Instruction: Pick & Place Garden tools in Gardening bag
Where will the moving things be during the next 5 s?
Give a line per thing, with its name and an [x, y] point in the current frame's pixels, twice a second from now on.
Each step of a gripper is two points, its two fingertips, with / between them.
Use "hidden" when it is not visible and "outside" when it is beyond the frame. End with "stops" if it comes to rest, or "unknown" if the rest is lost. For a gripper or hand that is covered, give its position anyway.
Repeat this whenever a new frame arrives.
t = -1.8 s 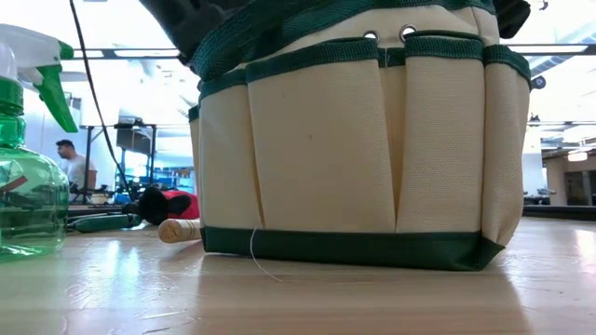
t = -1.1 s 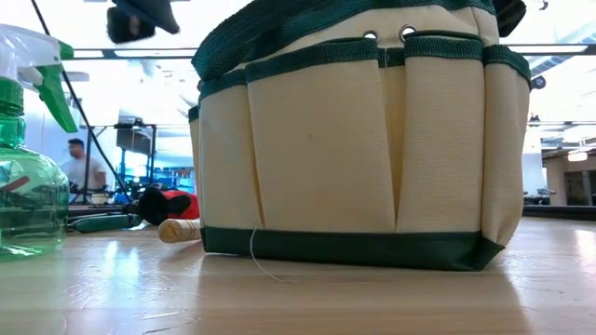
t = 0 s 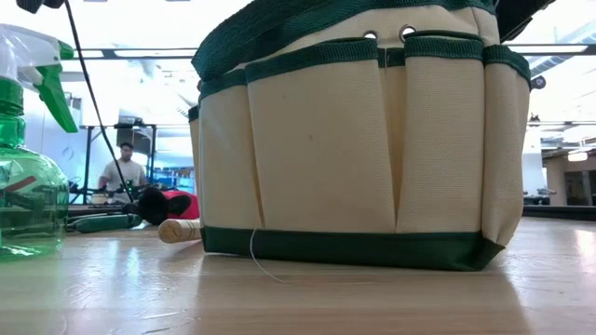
green spray bottle: [21, 154] [21, 154] [21, 154] [15, 153] [9, 151] [11, 120] [71, 56] [197, 11] hidden hidden hidden
robot's left gripper: [22, 7]/[22, 5] [29, 26]/[42, 9] [45, 44]/[62, 27] [30, 61]/[45, 49] [29, 70]/[33, 62] [26, 45]/[25, 37] outside outside outside outside outside
robot's right gripper: [478, 51]/[471, 60] [478, 51]/[471, 60] [479, 51]/[471, 60] [479, 52]/[472, 60] [479, 52]/[472, 60] [479, 52]/[471, 60] [478, 51]/[470, 59] [450, 42]/[448, 50] outside outside outside

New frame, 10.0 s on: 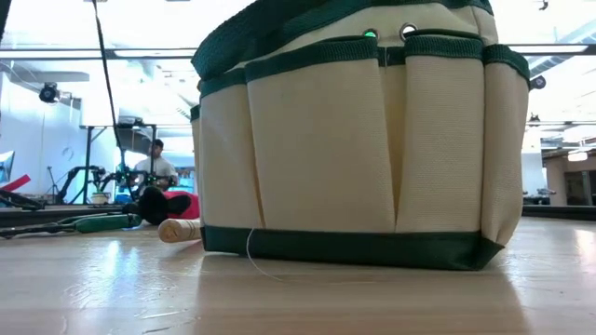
beige and green gardening bag: [360, 133] [360, 133] [360, 133] [360, 133] [360, 133] [360, 133] [360, 133] [361, 133] [363, 133] [374, 134] [391, 133]
robot's right gripper: outside outside outside outside outside outside outside outside outside outside [436, 10]/[437, 14]

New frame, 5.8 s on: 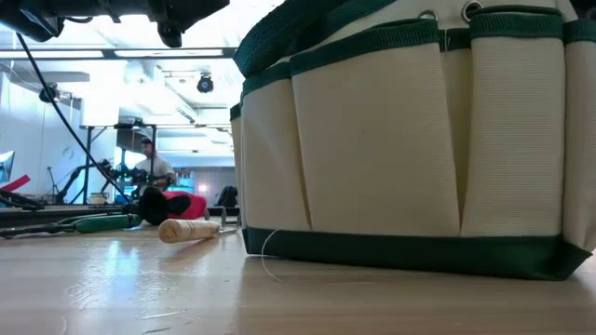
robot's left gripper: outside [229, 0]/outside [230, 6]/outside [230, 6]/outside [228, 26]/[227, 8] [186, 101]/[188, 95] [164, 140]/[175, 138] [153, 175]/[169, 178] [162, 196]/[182, 203] [156, 221]/[171, 231] [170, 206]/[173, 207]
robot's right gripper: [444, 16]/[445, 29] outside/[439, 5] outside outside outside outside outside outside outside outside outside

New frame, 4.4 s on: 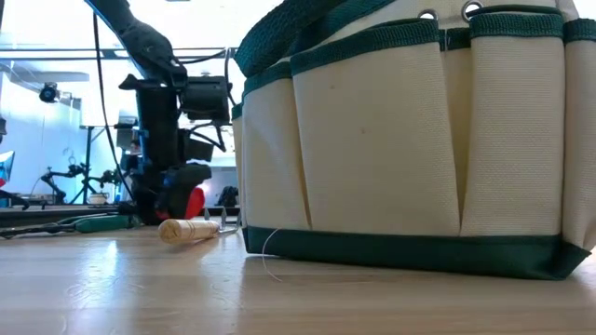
red and black gloves: [166, 206] [165, 200] [169, 175] [186, 120] [201, 75] [217, 29] [226, 2] hidden hidden hidden hidden
robot's left gripper: [155, 220]/[173, 231] [168, 211]/[171, 212] [181, 187]/[184, 188] [204, 130]/[205, 127] [225, 65]/[222, 58] outside outside outside [378, 29]/[374, 23] [395, 44]/[393, 40] [389, 32]/[383, 25]

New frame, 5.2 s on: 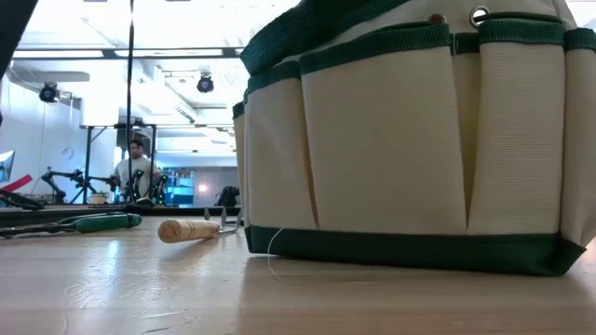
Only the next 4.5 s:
beige and green gardening bag: [420, 131] [420, 131] [412, 132] [398, 133] [385, 134] [380, 134] stops
robot's left gripper: [397, 3]/outside [402, 77]/[395, 72] [395, 90]/[384, 78] [379, 87]/[364, 63] [351, 20]/outside outside outside [177, 18]/[177, 5] [137, 82]/[140, 83] [153, 119]/[157, 122]
robot's right gripper: outside outside outside outside outside outside outside outside outside [444, 30]/[441, 37]

